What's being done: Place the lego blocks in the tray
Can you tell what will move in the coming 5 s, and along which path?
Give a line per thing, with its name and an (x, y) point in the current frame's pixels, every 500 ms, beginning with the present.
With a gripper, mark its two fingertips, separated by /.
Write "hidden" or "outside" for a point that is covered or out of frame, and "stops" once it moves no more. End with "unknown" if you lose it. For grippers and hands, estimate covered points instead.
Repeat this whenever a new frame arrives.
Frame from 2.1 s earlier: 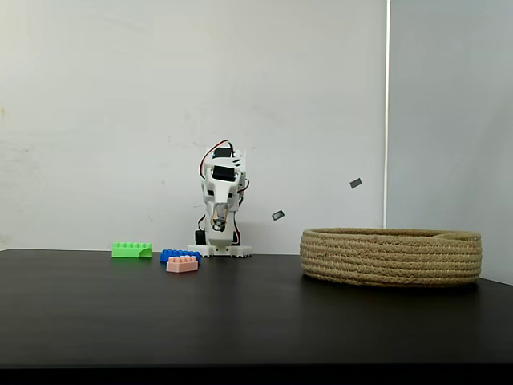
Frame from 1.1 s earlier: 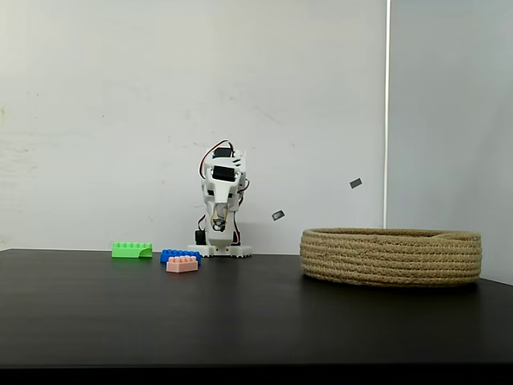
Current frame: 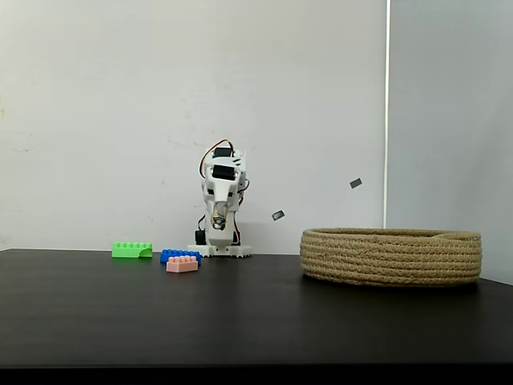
green lego block: (131, 250) (131, 250) (131, 250) (131, 250) (131, 250) (140, 221) (236, 171) (328, 189) hidden hidden hidden
gripper: (219, 230)/(219, 230) (192, 207)/(190, 193) (137, 225)/(132, 215) (121, 247)/(118, 243) (120, 261)/(119, 260) (117, 214)/(116, 209) (242, 177)/(243, 167) (340, 196)/(342, 187) (330, 205)/(328, 173) (198, 217)/(176, 192) (190, 244)/(159, 234)

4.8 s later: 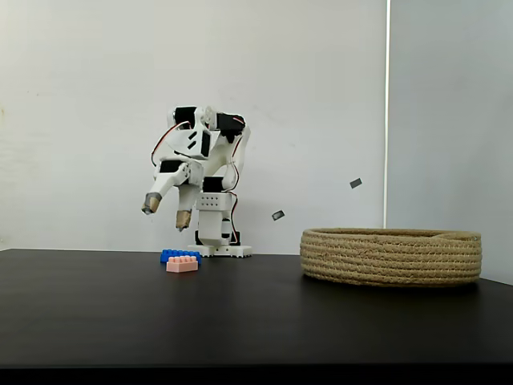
blue lego block: (180, 257) (179, 258) (165, 259) (150, 261) (150, 261) (150, 261) (152, 261) (182, 235) (218, 202) (278, 182) (345, 209)
gripper: (182, 232)/(151, 218) (182, 251)/(152, 236) (174, 254)/(171, 253) (175, 234)/(174, 233) (167, 261)/(153, 246) (155, 274)/(141, 262) (155, 283)/(147, 280) (159, 273)/(155, 270) (201, 226)/(199, 221) (284, 185)/(283, 179) (343, 206)/(343, 198)

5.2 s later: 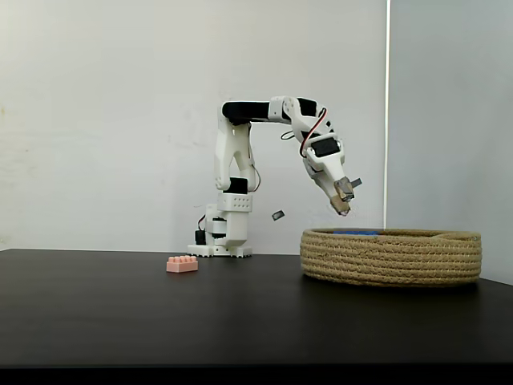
pink lego block: (182, 264) (182, 264) (182, 264) (182, 264) (182, 264) (182, 264) (180, 262) (240, 206) hidden hidden hidden
gripper: (344, 216)/(344, 202) (303, 218)/(318, 195) (217, 218)/(241, 209) (179, 243)/(202, 241) (178, 272)/(206, 274) (172, 283)/(194, 286) (179, 278)/(186, 278) (239, 218)/(243, 214) (306, 209)/(309, 202) (331, 217)/(334, 201) (287, 186)/(287, 186)

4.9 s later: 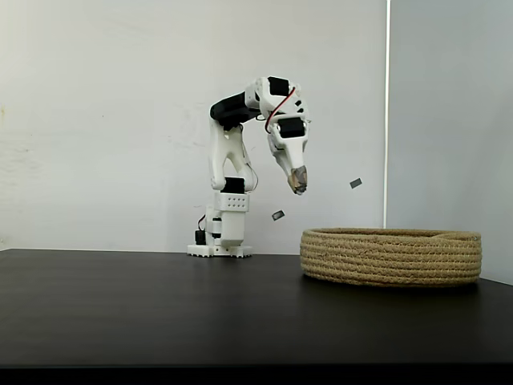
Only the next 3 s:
gripper: (298, 191)/(298, 191) (248, 205)/(248, 205) (232, 241)/(232, 241) stops

